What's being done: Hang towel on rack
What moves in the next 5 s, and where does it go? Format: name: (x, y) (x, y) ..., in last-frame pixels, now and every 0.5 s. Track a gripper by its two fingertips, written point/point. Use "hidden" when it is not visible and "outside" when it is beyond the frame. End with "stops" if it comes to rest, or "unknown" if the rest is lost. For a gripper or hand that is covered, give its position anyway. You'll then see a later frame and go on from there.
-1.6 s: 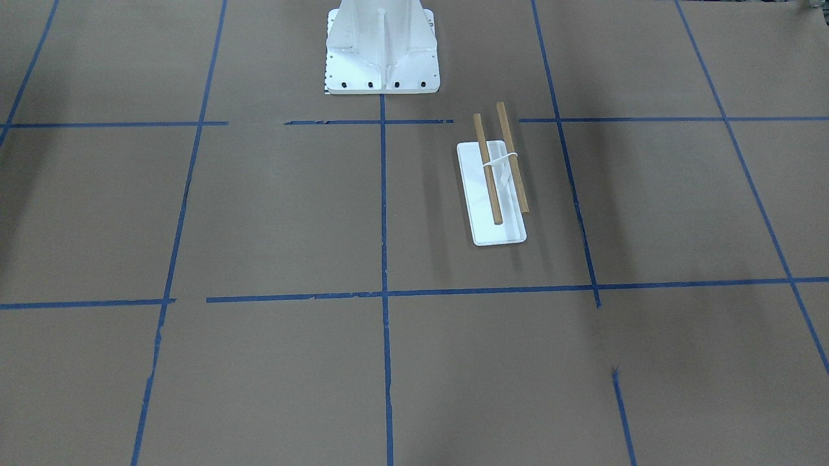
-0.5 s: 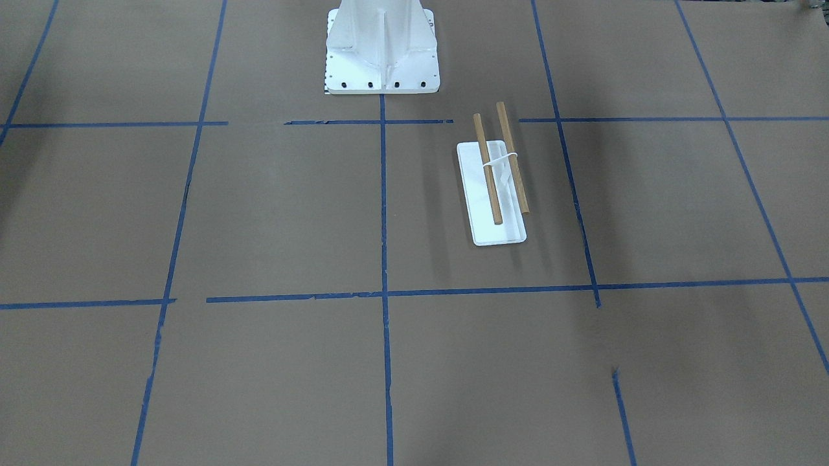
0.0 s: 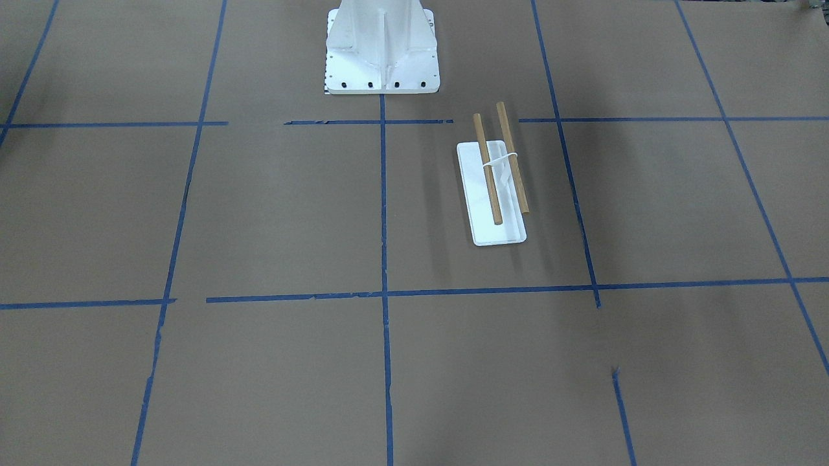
purple towel: hidden hidden hidden hidden hidden hidden hidden (48, 273) (204, 258) (305, 230) (342, 202)
robot's left gripper: outside outside outside outside outside outside outside outside/(824, 195) (800, 249)/(748, 232) (625, 252)/(585, 240) (495, 213)/(461, 214)
robot's right gripper: outside outside outside outside outside outside outside (5, 253)/outside (190, 234)/(184, 237) (317, 194)/(312, 197) (359, 159)/(354, 162)

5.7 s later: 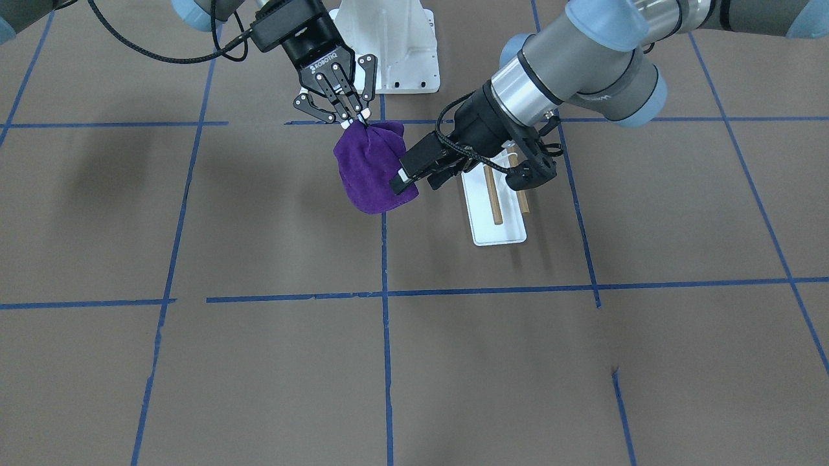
purple towel: (373, 166) (373, 163) (372, 161) (370, 162) (372, 170) (381, 184) (385, 195) (377, 196) (388, 192) (428, 179) (468, 166)
robot's left gripper: (430, 186)/(395, 190) (407, 177)/(371, 179) (388, 180)/(370, 180) (379, 179)/(378, 179) (380, 179)/(378, 179) (380, 180)/(378, 180) (377, 186)/(376, 186) (373, 189)/(372, 189) (369, 165)/(368, 165) (424, 154)/(423, 154) (477, 156)/(476, 156)
robot's right gripper: (369, 138)/(364, 141) (370, 134)/(365, 137) (368, 130)/(363, 133) (370, 127)/(364, 130) (386, 108)/(357, 126) (373, 92)/(321, 118) (304, 77)/(247, 91) (203, 74)/(135, 81) (96, 89)/(17, 98) (16, 111)/outside outside

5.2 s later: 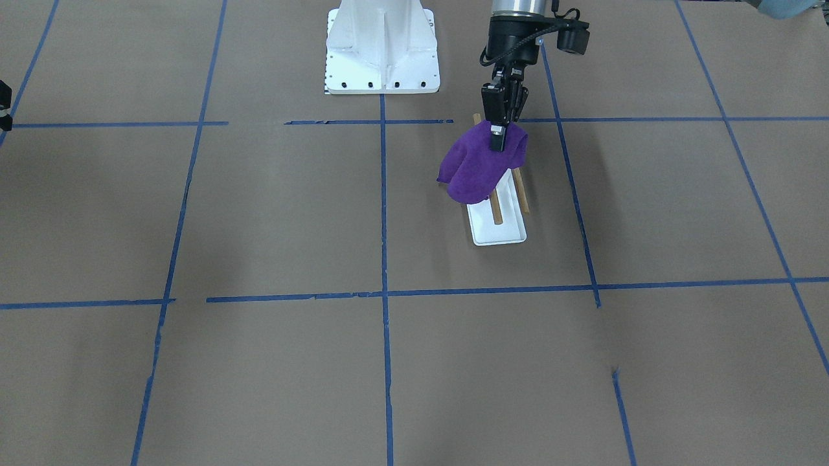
purple towel: (481, 162) (498, 165) (512, 168) (502, 169) (492, 171) stops
robot's left gripper: (496, 151)/(495, 152) (542, 158)/(542, 158) (566, 162)/(565, 162) (566, 159)/(565, 160) (571, 156)/(564, 161) (581, 140)/(550, 154) (624, 152)/(582, 162) (714, 182)/(659, 186) (826, 200)/(764, 196) outside outside

